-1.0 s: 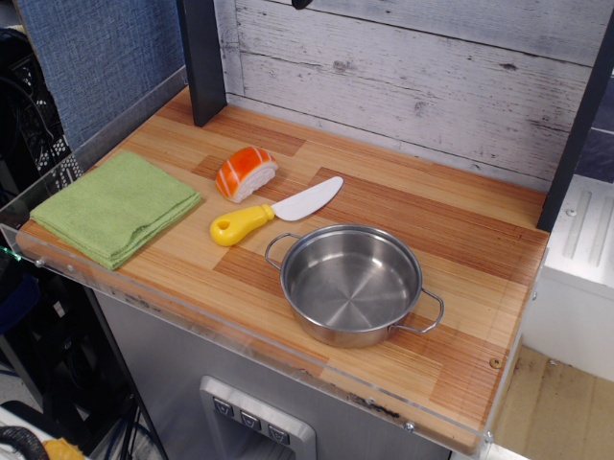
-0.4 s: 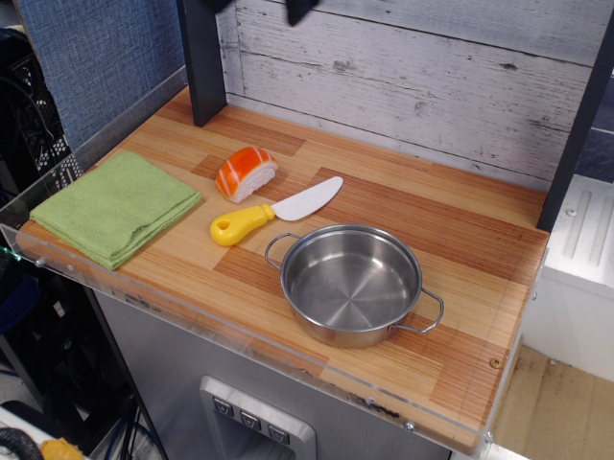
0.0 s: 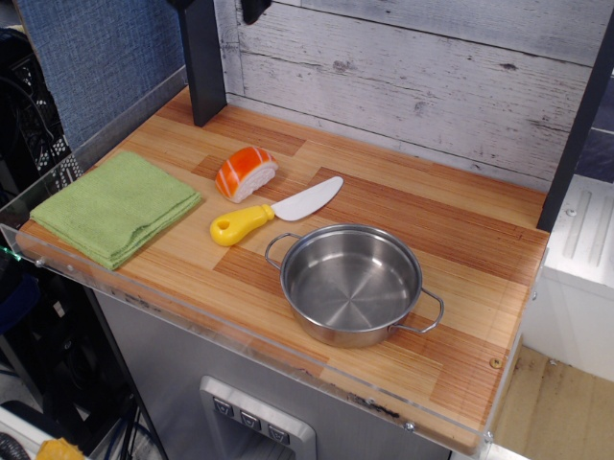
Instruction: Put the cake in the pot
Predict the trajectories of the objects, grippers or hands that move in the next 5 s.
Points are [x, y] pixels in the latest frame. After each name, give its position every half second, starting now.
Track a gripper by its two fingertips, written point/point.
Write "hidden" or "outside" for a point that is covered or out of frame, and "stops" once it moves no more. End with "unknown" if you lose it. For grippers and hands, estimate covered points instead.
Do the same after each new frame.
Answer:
orange and white toy salmon sushi: [247, 173] [247, 173] [247, 173] [247, 174] [248, 174] [246, 171] [228, 148] [239, 87] [309, 195] [311, 233] [314, 253]
black two-finger robot gripper: [179, 9]/[249, 23] [179, 65]/[242, 82] [182, 104]/[241, 123] [200, 138]/[257, 158] [217, 172]/[273, 194] [216, 178]/[267, 198] [204, 155]/[245, 167] [214, 98]/[268, 110] [283, 206]/[336, 229] [285, 243]/[334, 264] [289, 263]/[336, 283]

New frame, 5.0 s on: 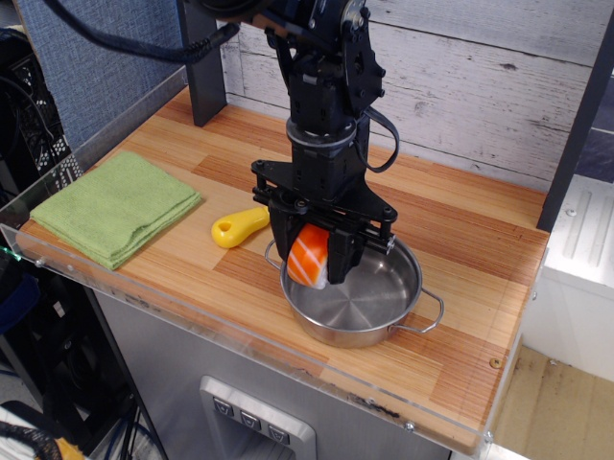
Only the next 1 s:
orange and white toy salmon sushi: [314, 253] [331, 269] [342, 279]
black two-finger robot gripper: [289, 263]/[336, 283] [283, 254]/[342, 280] [268, 181]/[341, 204]

